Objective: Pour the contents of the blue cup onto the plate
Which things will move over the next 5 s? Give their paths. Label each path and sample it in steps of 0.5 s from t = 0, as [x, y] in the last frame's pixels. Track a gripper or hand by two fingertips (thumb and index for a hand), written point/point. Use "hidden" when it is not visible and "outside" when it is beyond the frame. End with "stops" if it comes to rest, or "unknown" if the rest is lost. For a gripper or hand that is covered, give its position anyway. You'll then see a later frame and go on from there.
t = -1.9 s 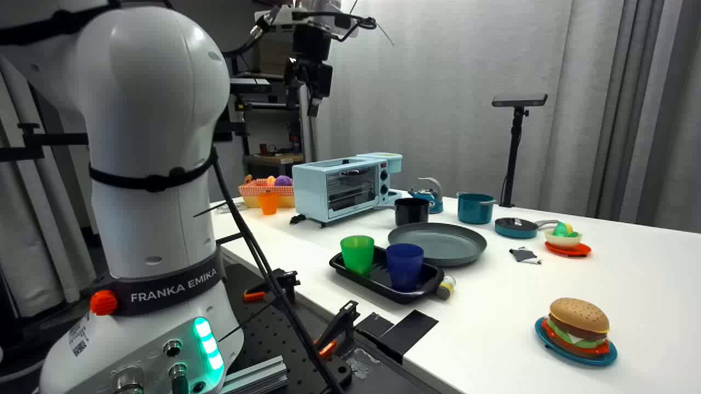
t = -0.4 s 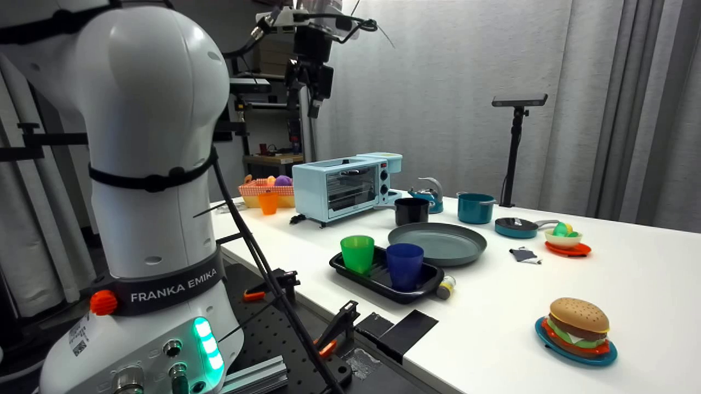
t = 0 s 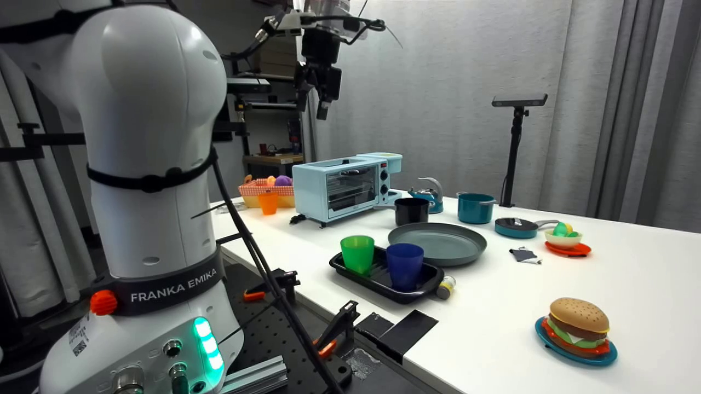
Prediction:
gripper: [322, 118]/[302, 111] [353, 118]/[335, 111] [377, 121]/[361, 114] [388, 131]/[375, 124] [392, 136]/[384, 126] [383, 138]/[382, 123] [380, 140]/[383, 123] [378, 138]/[382, 120] [381, 141]/[385, 122] [386, 144]/[395, 123] [390, 152]/[403, 132]

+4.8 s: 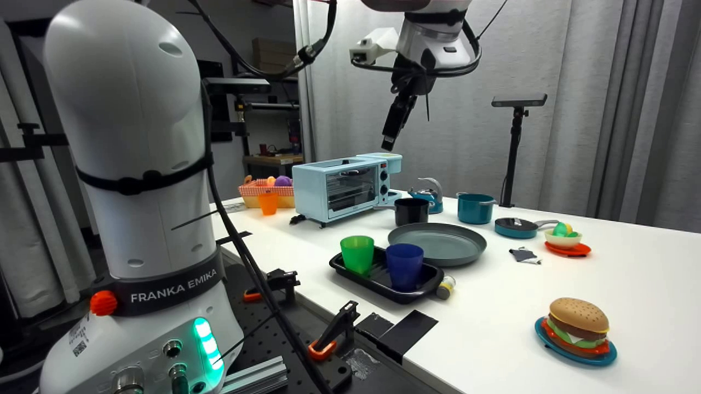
gripper: [388, 149]/[399, 128] [393, 159]/[408, 138] [403, 166]/[419, 144] [407, 167]/[425, 144] [406, 173]/[424, 151] [407, 193]/[427, 172] [396, 218]/[417, 199] [404, 229]/[420, 210] [416, 232]/[428, 210] [416, 239]/[427, 217] [411, 247]/[424, 225]

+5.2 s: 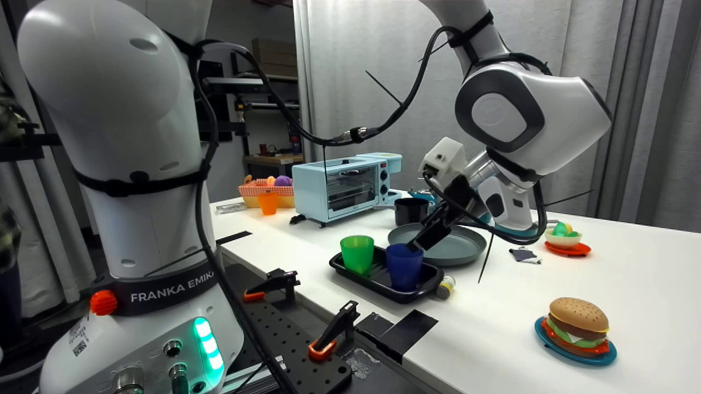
blue cup: [404, 267] [404, 267] [404, 267] [404, 267] [404, 267] [404, 267] [404, 267] [403, 266] [402, 265] [405, 260] [409, 240]
gripper: [410, 250]/[423, 228] [407, 254]/[421, 232] [404, 257]/[418, 235] [401, 259]/[415, 238] [398, 262]/[412, 241] [398, 265]/[411, 244] [397, 267]/[410, 246] [397, 268]/[409, 248] [397, 265]/[407, 249] [399, 260]/[409, 243] [404, 244]/[414, 227]

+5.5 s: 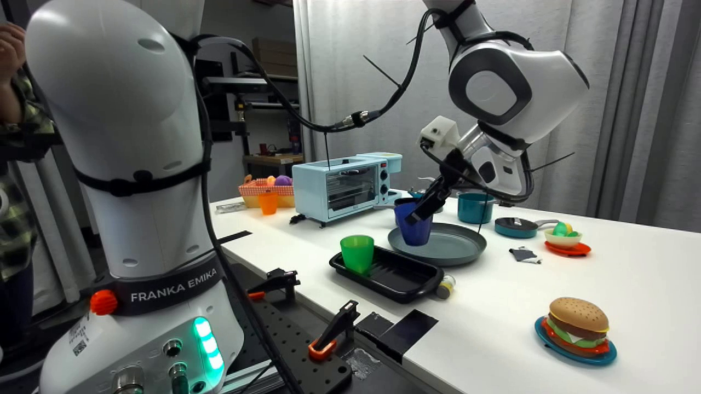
blue cup: [414, 221] [421, 209] [430, 200] [439, 203] [447, 206] [455, 212] [467, 214] [464, 211] [460, 210] [468, 208] [466, 206]
human hand on the left: outside outside [30, 217]/[51, 239] [42, 215]/[62, 237] [56, 212]/[74, 233] [75, 204]/[91, 223] [85, 199]/[99, 215] [89, 193]/[104, 206] [90, 189]/[104, 200] [90, 186]/[104, 196] [91, 183]/[105, 192]
human hand on the right: [19, 33]/[26, 30] [28, 39]/[37, 36] [35, 46]/[44, 42] [38, 52]/[46, 48] [41, 57]/[49, 53] [44, 59]/[53, 54] [47, 58]/[56, 54] [51, 55]/[60, 50] stops
gripper: [408, 223]/[418, 208] [416, 206]/[424, 193] [426, 197]/[433, 186] [435, 196]/[441, 186] [444, 201]/[450, 195] [449, 205]/[455, 203] [463, 207]/[467, 208] [462, 204]/[465, 207] [450, 203]/[452, 206] [466, 200]/[468, 205] [454, 200]/[458, 206]

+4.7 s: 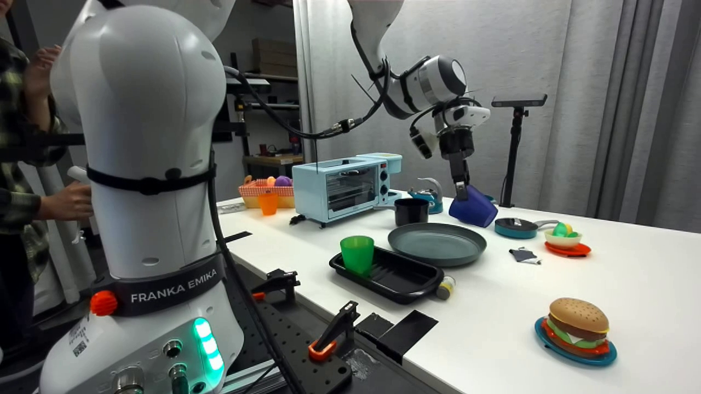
blue cup: [472, 207] [461, 206] [469, 200] [478, 193] [487, 185] [492, 180] [488, 181] [460, 194] [438, 205] [441, 206] [494, 209]
yellow toy fry: hidden hidden hidden hidden [452, 230] [427, 234] [407, 238] [412, 242] stops
human hand on the left: [90, 184]/[104, 194] [92, 182]/[105, 191] [93, 181]/[105, 190] [93, 179]/[105, 187] [92, 176]/[104, 184] [91, 179]/[102, 186] [85, 183]/[96, 191] [66, 188]/[81, 203] [37, 198]/[53, 218] [15, 205]/[32, 229] [2, 232]/[8, 250]
human hand on the right: [51, 53]/[60, 48] [51, 53]/[59, 48] [50, 54]/[59, 50] outside outside outside outside outside [47, 46]/[58, 45] [36, 39]/[47, 40] [20, 33]/[30, 39]
gripper: [465, 199]/[468, 205] [449, 201]/[454, 206] [459, 194]/[465, 200] [466, 187]/[473, 194] [473, 179]/[481, 188] [481, 171]/[489, 181] [476, 174]/[484, 183] [445, 190]/[456, 198] [428, 200]/[440, 202] [430, 201]/[442, 198] [483, 204]/[493, 196]

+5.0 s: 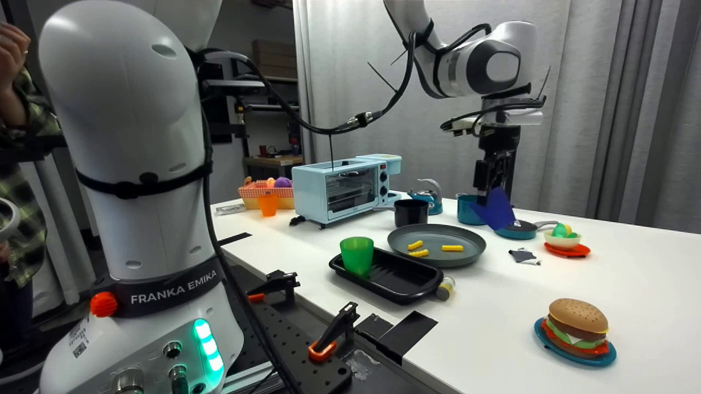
blue cup: [494, 209] [495, 210] [480, 216] [482, 224] [484, 234] [483, 242] [482, 253] [481, 259] [482, 262] stops
human hand on the right: [20, 33]/[30, 39] [8, 33]/[18, 35] [5, 40]/[15, 40] [4, 46]/[14, 47] outside outside outside outside outside outside outside
gripper: [483, 204]/[493, 196] [486, 207]/[495, 195] [470, 213]/[478, 200] [477, 223]/[487, 208] [477, 233]/[489, 218] [474, 241]/[487, 225] [473, 251]/[487, 236] [471, 255]/[486, 240] [469, 255]/[487, 236] stops

